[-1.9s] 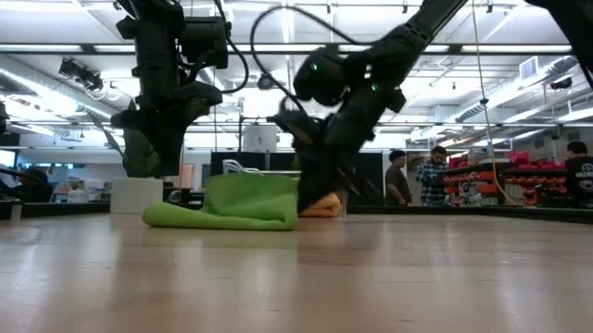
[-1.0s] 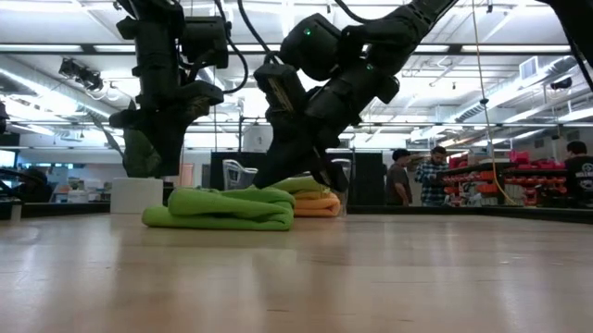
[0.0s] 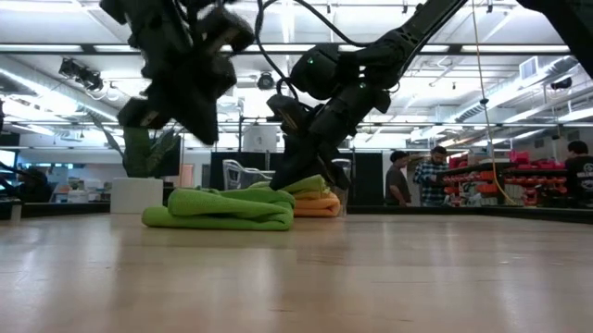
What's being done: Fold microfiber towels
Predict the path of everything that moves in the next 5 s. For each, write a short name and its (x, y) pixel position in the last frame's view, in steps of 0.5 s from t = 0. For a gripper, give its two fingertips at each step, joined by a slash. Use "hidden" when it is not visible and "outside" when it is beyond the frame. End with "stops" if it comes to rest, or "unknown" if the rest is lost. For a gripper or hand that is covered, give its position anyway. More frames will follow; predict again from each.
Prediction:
green microfiber towel: (222, 210) (223, 211) (228, 210) (235, 210) (242, 209) (248, 210) (253, 211) (269, 213) stops
robot's left gripper: (212, 145)/(216, 141) (204, 212)/(208, 210) (221, 207)/(224, 206) (210, 219)/(213, 218) (214, 209)/(218, 207) (169, 176)/(172, 175) (178, 152)/(181, 152) (186, 151)/(188, 151) (218, 147)/(219, 146) (271, 136)/(273, 133) (272, 170)/(274, 167)
robot's right gripper: (273, 187)/(273, 187) (274, 189)/(274, 190) (274, 201)/(274, 202) (262, 180)/(262, 180) (269, 178)/(270, 179) (294, 206)/(294, 206) (317, 226)/(317, 226) (343, 223)/(344, 223) (328, 160)/(328, 160) (328, 163)/(328, 163) (320, 193)/(320, 193)

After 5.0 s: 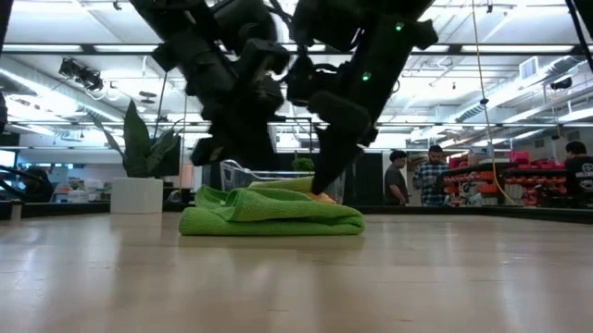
green microfiber towel: (270, 214) (270, 214) (268, 214) (261, 214) (258, 214) stops
robot's left gripper: (272, 170)/(274, 167) (261, 204)/(264, 203) (258, 217)/(261, 216) (250, 219)/(253, 219) (248, 213)/(250, 212) (249, 177)/(251, 176) (251, 163)/(252, 162) (254, 174)/(256, 173) (252, 187)/(253, 187) (248, 203)/(249, 202) (252, 202)/(254, 202)
robot's right gripper: (320, 193)/(320, 193) (309, 192)/(309, 192) (298, 185)/(298, 185) (302, 228)/(302, 228) (306, 231)/(306, 231) (306, 232)/(306, 232) (302, 229)/(302, 229) (302, 227)/(302, 227) (301, 225)/(301, 225) stops

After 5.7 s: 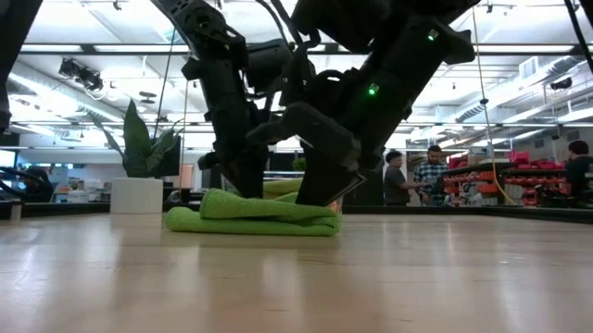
robot's left gripper: (258, 207)/(259, 207) (260, 189)/(261, 189) (253, 166)/(254, 165) (259, 173)/(261, 172) (263, 201)/(264, 200) (263, 202)/(265, 201) (268, 172)/(269, 172) (255, 192)/(256, 191) (253, 209)/(254, 208) (252, 178)/(254, 177) (210, 141)/(212, 141)
robot's right gripper: (299, 217)/(299, 217) (301, 218)/(301, 218) (300, 215)/(300, 215) (300, 213)/(300, 213) (301, 213)/(301, 213) (301, 213)/(301, 213) (302, 213)/(302, 213) (301, 213)/(301, 213) (300, 212)/(300, 212) (300, 212)/(300, 212) (300, 134)/(300, 134)

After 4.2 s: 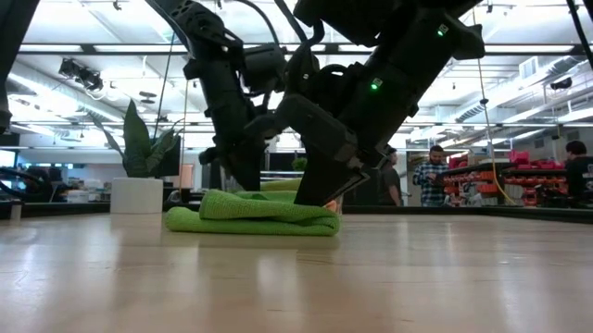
green microfiber towel: (255, 214) (255, 214) (255, 214) (255, 214) (255, 214) (255, 214) (255, 214) (245, 214) (236, 214) stops
robot's left gripper: (255, 197)/(257, 197) (240, 155)/(241, 155) (204, 145)/(205, 145) (183, 163)/(185, 162) (201, 159)/(202, 159) (211, 157)/(211, 157) (218, 155)/(220, 154) (222, 153)/(223, 153) (221, 153)/(222, 153) (198, 171)/(201, 170) (186, 191)/(188, 191)
robot's right gripper: (300, 212)/(300, 212) (290, 185)/(290, 185) (324, 131)/(324, 132) (344, 132)/(351, 141) (337, 164)/(353, 184) (345, 184)/(361, 202) (335, 190)/(350, 209) (306, 203)/(320, 222) (301, 223)/(318, 241) (294, 221)/(311, 239) (289, 219)/(306, 238)

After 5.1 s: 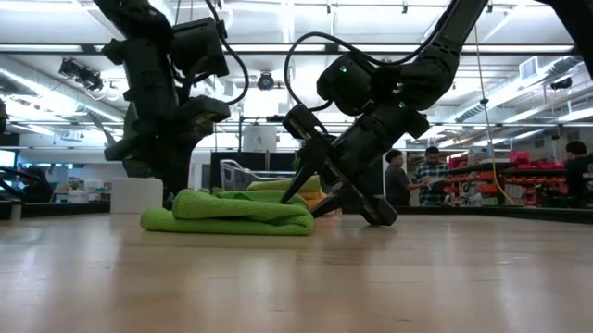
green microfiber towel: (231, 214) (229, 214) (221, 213) (228, 208) (246, 176) (265, 144) (289, 118) (294, 117) (271, 138) (276, 150) (280, 162)
robot's left gripper: (182, 195)/(185, 194) (199, 197)/(201, 196) (205, 195)/(206, 194) (203, 196)/(207, 195) (201, 171)/(203, 170) (193, 175)/(194, 174) (192, 176)/(195, 175) (205, 170)/(208, 169) stops
robot's right gripper: (286, 217)/(303, 236) (282, 215)/(296, 231) (278, 216)/(279, 217) (276, 195)/(276, 196) (289, 166)/(289, 166) (289, 115)/(289, 115) (292, 78)/(292, 78) (294, 76)/(294, 76) (272, 102)/(272, 102) (284, 132)/(284, 132) (294, 164)/(294, 164)

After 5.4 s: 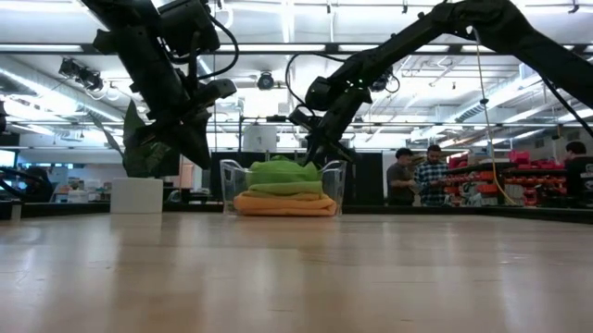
robot's left gripper: (208, 169)/(210, 168) (208, 169)/(210, 168) (206, 170)/(208, 169) (205, 170)/(208, 169) (206, 170)/(207, 169) (206, 170)/(208, 168) (215, 164)/(217, 163) (221, 161)/(223, 160) (220, 161)/(222, 160) (225, 158)/(226, 158) (229, 155)/(230, 155)
robot's right gripper: (303, 168)/(303, 169) (305, 168)/(311, 172) (305, 137)/(318, 146) (289, 145)/(291, 147) (293, 183)/(294, 183) (285, 173)/(285, 173) (259, 103)/(259, 104) (282, 11)/(283, 12) outside outside outside

